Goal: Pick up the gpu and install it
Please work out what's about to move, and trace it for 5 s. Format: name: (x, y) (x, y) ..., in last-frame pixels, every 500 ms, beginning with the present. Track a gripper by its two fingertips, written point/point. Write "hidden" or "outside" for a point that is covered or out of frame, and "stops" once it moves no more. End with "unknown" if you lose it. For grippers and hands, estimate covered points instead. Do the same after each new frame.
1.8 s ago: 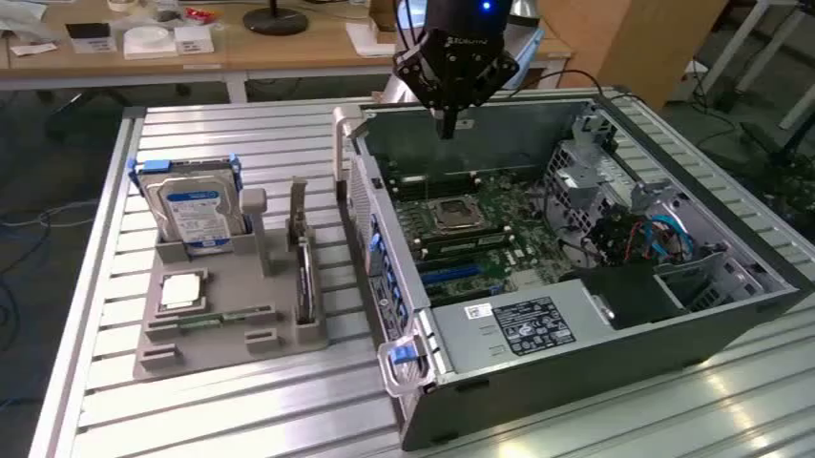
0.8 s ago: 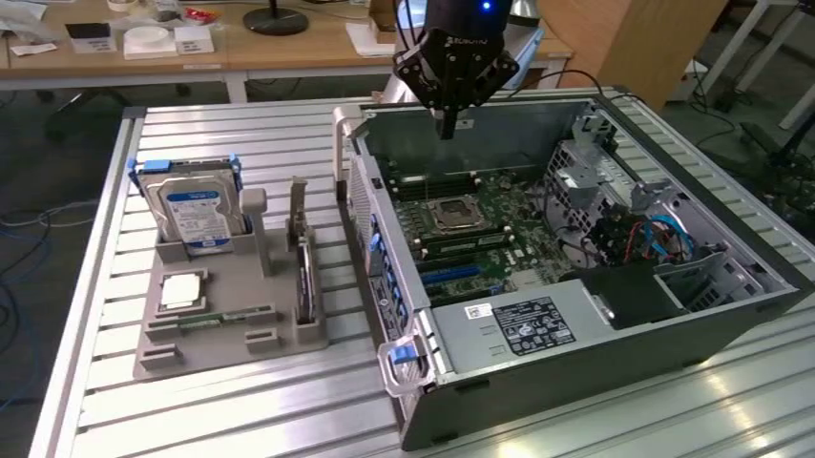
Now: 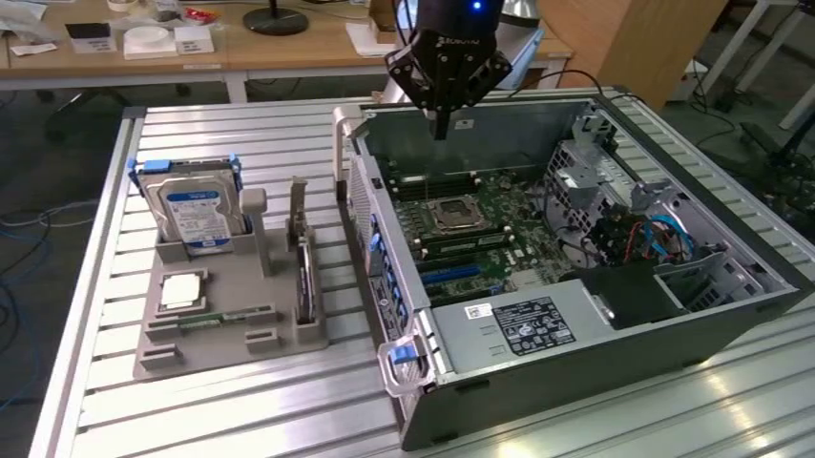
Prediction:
gripper: (436, 134)/(435, 134) (430, 135)/(430, 135) (422, 136)/(422, 136) (412, 137)/(412, 137) (398, 138)/(398, 138) (382, 140)/(382, 140) (366, 142)/(365, 142) (350, 143)/(350, 144) (335, 145)/(334, 145) (321, 147)/(320, 147) (308, 148)/(308, 148)

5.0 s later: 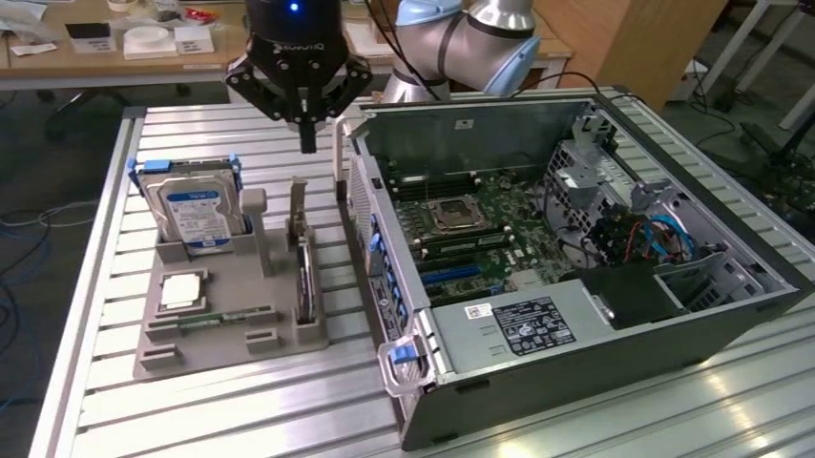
gripper: (308, 148)/(308, 148) (305, 149)/(305, 149) (305, 149)/(305, 150) (305, 154)/(304, 154) (303, 159)/(303, 159) (300, 164)/(300, 165) (298, 171)/(298, 171) (297, 178)/(297, 178) stops

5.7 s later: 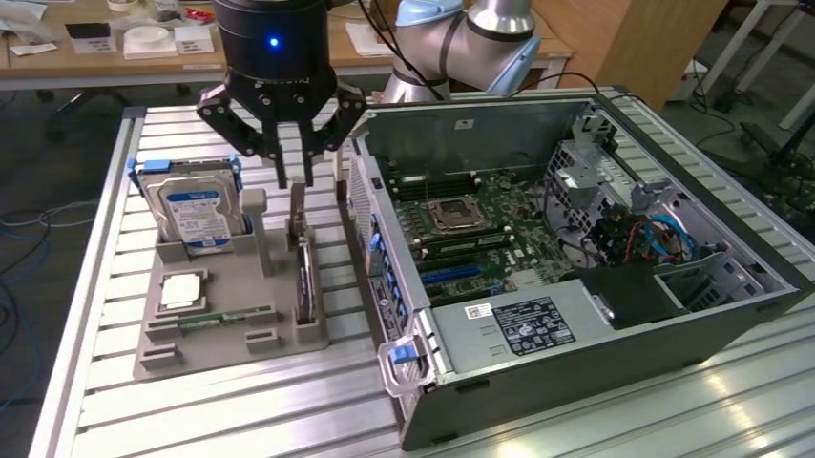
gripper: (304, 182)/(287, 183) (313, 181)/(278, 183) (315, 180)/(275, 183) (315, 183)/(275, 186) (311, 188)/(271, 190) (309, 193)/(269, 196) (308, 197)/(269, 200) (308, 199)/(269, 201) (308, 200)/(270, 203) (309, 206)/(270, 209) (309, 211)/(271, 215)

